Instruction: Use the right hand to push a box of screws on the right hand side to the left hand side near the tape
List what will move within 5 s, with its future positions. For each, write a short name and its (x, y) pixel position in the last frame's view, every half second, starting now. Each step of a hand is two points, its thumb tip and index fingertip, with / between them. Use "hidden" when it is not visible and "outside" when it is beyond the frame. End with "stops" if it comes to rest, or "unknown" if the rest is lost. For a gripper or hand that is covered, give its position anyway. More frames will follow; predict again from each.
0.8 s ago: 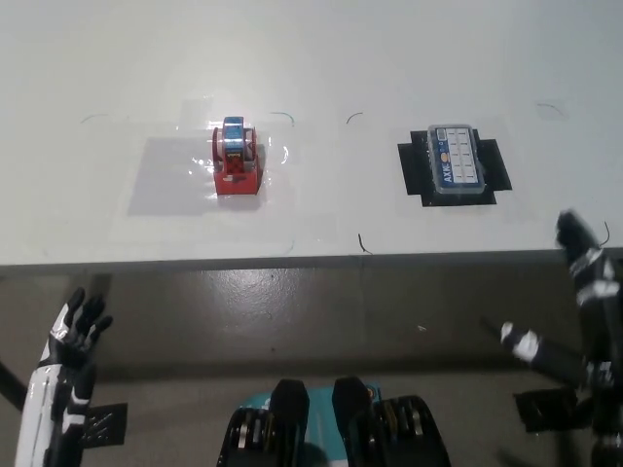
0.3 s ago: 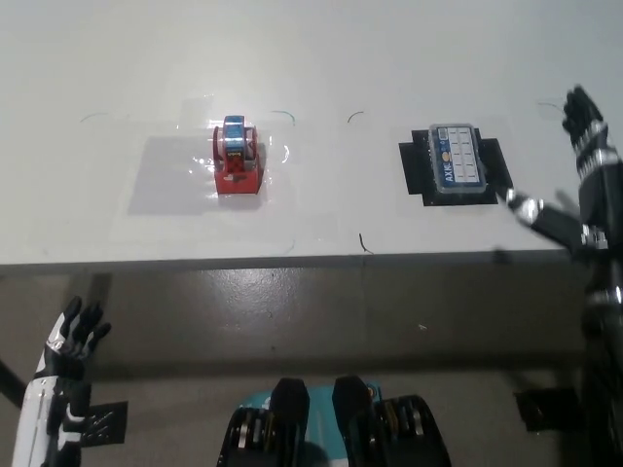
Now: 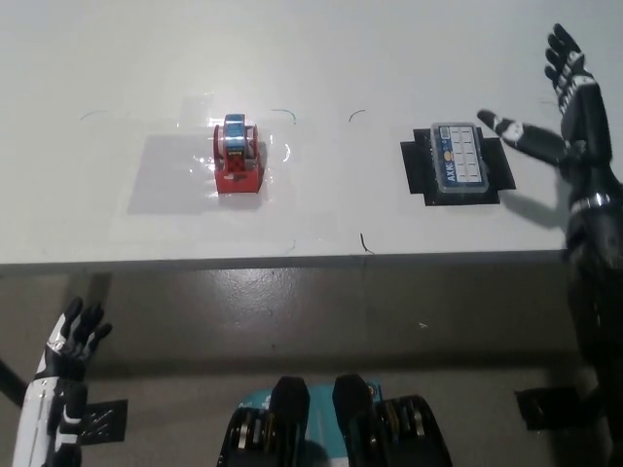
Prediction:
clear plastic screw box: (459, 157) (459, 157) (459, 157) (452, 156) (443, 156) (409, 158) (356, 161) (307, 159) (305, 158) (311, 155) (304, 154)
red tape dispenser: (237, 158) (237, 158) (237, 158) (230, 158) (221, 160) (218, 161) (220, 160) (229, 159) (229, 159) (235, 156) (235, 156)
left robot hand: (81, 385)/(78, 300) (78, 383)/(78, 297) (73, 378)/(76, 292) (72, 372)/(75, 287) (72, 370)/(74, 285) (71, 369)/(72, 284) (68, 369)/(69, 283) (64, 374)/(66, 279) (62, 369)/(66, 270) (66, 361)/(68, 264) (74, 353)/(72, 252)
right robot hand: (480, 114)/(557, 26) (471, 89)/(536, 29) (470, 125)/(533, 83) (461, 139)/(522, 105) (437, 142)/(497, 108) (395, 148)/(453, 115) (343, 156)/(398, 124) (294, 165)/(348, 132) (292, 167)/(344, 132) (309, 156)/(361, 116) (294, 155)/(347, 118)

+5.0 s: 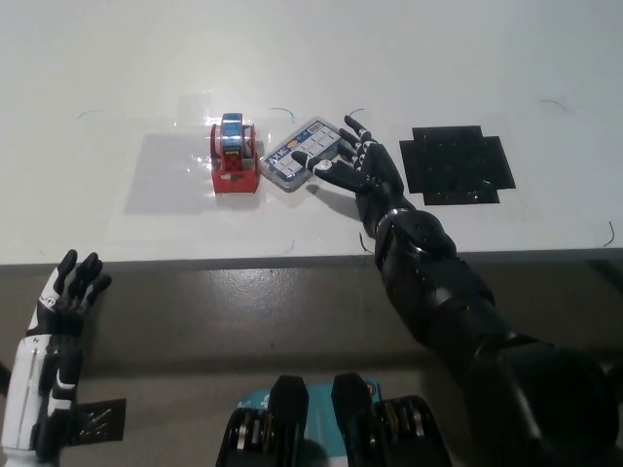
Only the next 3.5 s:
left robot hand: (74, 353)/(72, 252) (91, 352)/(84, 252) (90, 342)/(87, 243) (91, 337)/(89, 239) (93, 335)/(90, 241) (85, 328)/(92, 237) (70, 309)/(88, 216) (74, 308)/(85, 214)
right robot hand: (294, 155)/(347, 118) (293, 155)/(345, 118) (275, 157)/(326, 117) (294, 145)/(346, 97) (375, 161)/(439, 112) (466, 273)/(543, 219) (495, 395)/(570, 279) (481, 434)/(553, 290)

